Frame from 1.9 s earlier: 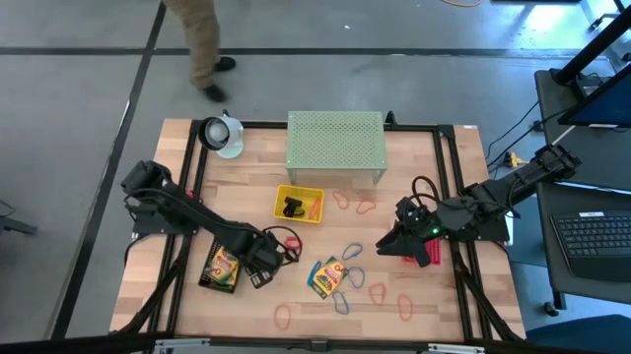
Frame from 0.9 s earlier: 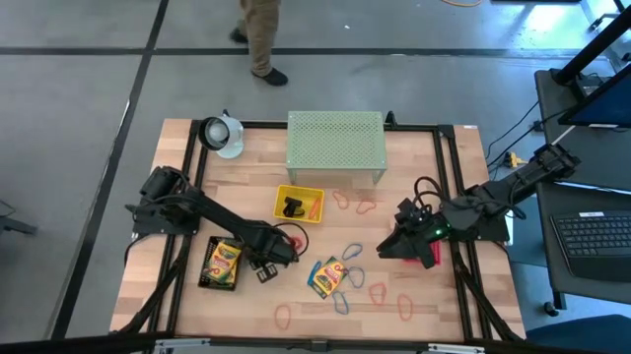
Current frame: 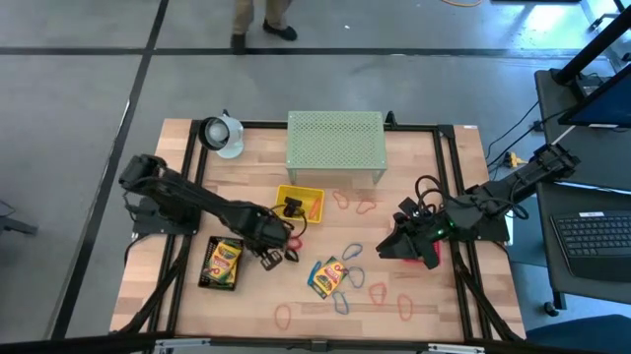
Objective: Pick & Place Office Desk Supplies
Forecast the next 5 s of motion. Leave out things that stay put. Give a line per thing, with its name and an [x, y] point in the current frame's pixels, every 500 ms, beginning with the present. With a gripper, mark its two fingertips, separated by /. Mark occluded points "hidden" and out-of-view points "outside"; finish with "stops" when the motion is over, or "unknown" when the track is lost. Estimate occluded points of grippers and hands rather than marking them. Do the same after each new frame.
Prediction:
red-handled scissors: [293, 243] [293, 243] [293, 243] [293, 243] [293, 243] [293, 243] hidden hidden [294, 243] [311, 237] [325, 228]
black binder clip: [291, 255] [291, 255] [291, 255] [291, 255] [291, 255] [291, 255] hidden hidden hidden [285, 269] [285, 269]
left gripper: [277, 250]/[281, 247] [288, 217]/[292, 215] [293, 206]/[300, 203] [292, 209]/[301, 203] [295, 224]/[298, 214] [294, 248]/[297, 236] [292, 250]/[297, 239] [293, 248]/[296, 242] [294, 247]/[296, 242] [310, 236]/[312, 231] [324, 226]/[326, 222]
right gripper: [379, 257]/[377, 249] [377, 254]/[375, 246] [376, 252]/[374, 244] [376, 252]/[374, 244] [376, 252]/[374, 244] [376, 252]/[374, 244] [376, 252]/[373, 244] [376, 252]/[373, 244] [376, 252]/[373, 244] [373, 241]/[374, 234] [367, 231]/[368, 224]

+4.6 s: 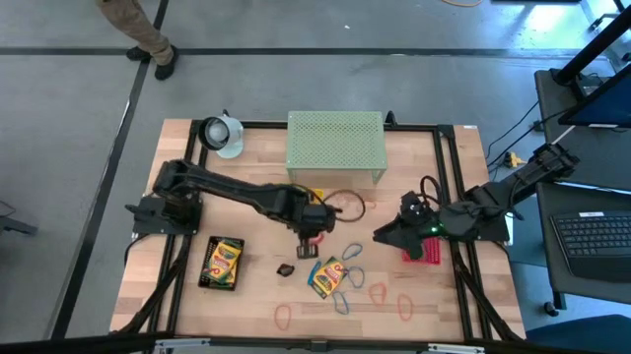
red-handled scissors: [314, 236] [328, 227] [342, 217] [353, 209] hidden hidden hidden hidden hidden [415, 235] [415, 235]
left gripper: [314, 234]/[315, 229] [327, 224]/[329, 220] [340, 214]/[343, 210] [349, 207]/[352, 203] [340, 212]/[341, 204] [330, 217]/[330, 205] [317, 222]/[316, 211] [302, 227]/[302, 217] [298, 222]/[298, 213] stops
right gripper: [373, 239]/[374, 232] [366, 229]/[367, 222] [359, 219]/[360, 212] [357, 213]/[359, 207] [380, 224]/[381, 218] [403, 234]/[403, 229] [409, 238]/[409, 232] [411, 241]/[411, 233] [405, 237]/[404, 226] [378, 217]/[376, 207] [363, 209]/[363, 198]

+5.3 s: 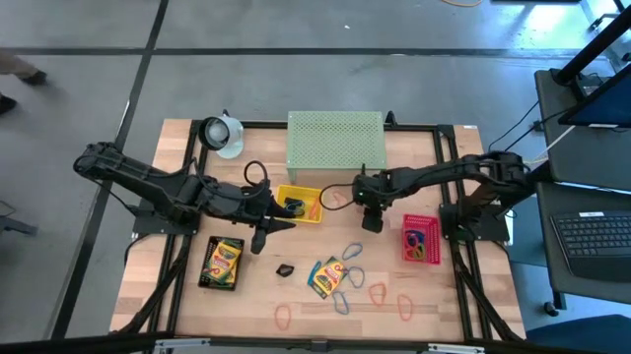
red rubber band: [366, 206] [366, 206] hidden [346, 210] [313, 207] [306, 206] stops
right gripper: [363, 210]/[364, 200] [365, 209]/[366, 203] [361, 209]/[362, 205] [345, 214]/[344, 211] [313, 205]/[312, 202] [305, 205]/[304, 202] [305, 206]/[304, 198] [325, 201]/[325, 191] [337, 203]/[337, 193] [339, 205]/[340, 196] [340, 205]/[340, 198]

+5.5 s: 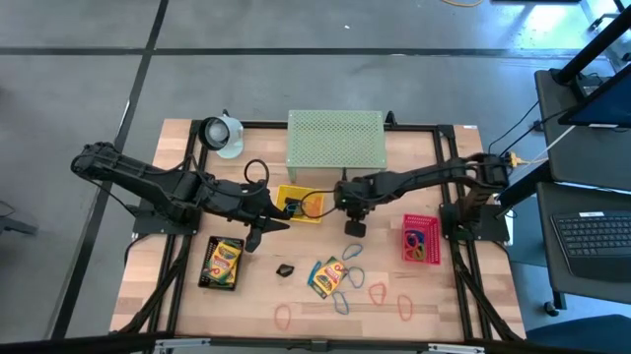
blue rubber band: [352, 251] [352, 251] [352, 251] [352, 251] [352, 251] [352, 251] [352, 251] [352, 251] [352, 251] [352, 246] [323, 211]
left gripper: [291, 227]/[292, 217] [291, 225]/[292, 215] [290, 224]/[291, 215] [273, 216]/[273, 207] [255, 207]/[255, 199] stops
right gripper: [340, 205]/[340, 201] [323, 207]/[322, 203] [307, 208]/[307, 204] [303, 207]/[303, 201] [311, 213]/[310, 204] [327, 228]/[326, 218] [344, 242]/[343, 232] [351, 250]/[350, 240] [351, 251]/[351, 244] [353, 244]/[353, 240] [324, 210]/[323, 206]

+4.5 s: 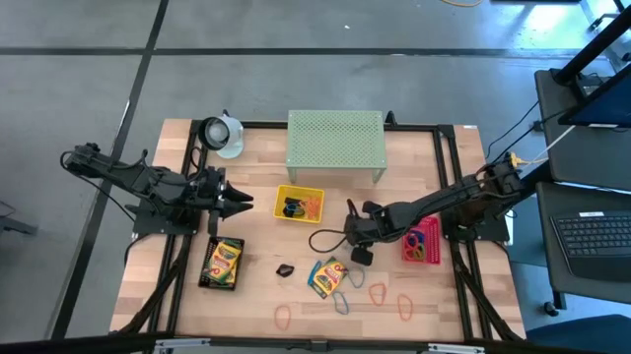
black binder clip: [285, 269] [285, 269] [285, 269] [285, 269] [285, 269] [285, 269] [285, 269] [285, 269] [287, 266] [287, 238] [291, 205]
blue rubber band: [352, 246] [323, 211] [299, 206] stops
left gripper: [254, 206]/[254, 198] [254, 205]/[254, 198] [253, 206]/[254, 199] [253, 207]/[254, 199] [253, 209]/[254, 201] [259, 256]/[260, 248] [273, 267]/[274, 258] [283, 271]/[285, 262] [288, 269]/[290, 263] [287, 240]/[288, 236] [290, 206]/[291, 202]
right gripper: [353, 244]/[353, 240] [324, 210]/[323, 206] [300, 206]/[300, 203] [301, 205]/[301, 200] [301, 206]/[300, 197] [312, 204]/[311, 194] [337, 189]/[336, 181] [349, 191]/[347, 181] [354, 198]/[351, 188] stops

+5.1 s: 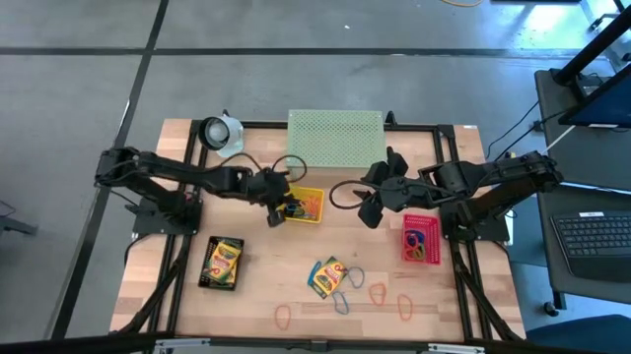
left gripper: [293, 203]/[294, 198] [294, 205]/[295, 200] [302, 206]/[300, 197] [293, 249]/[296, 240] [284, 293]/[293, 283] [280, 311]/[291, 301] [280, 312]/[290, 302] [278, 313]/[288, 305] [276, 314]/[285, 307] [279, 311]/[282, 308] [276, 281]/[278, 277]
right gripper: [356, 202]/[353, 191] [356, 202]/[353, 191] [356, 202]/[352, 191] [357, 204]/[353, 194] [358, 207]/[354, 197] [355, 206]/[355, 196] [350, 204]/[356, 193] [349, 208]/[355, 197] [348, 212]/[354, 201] stops

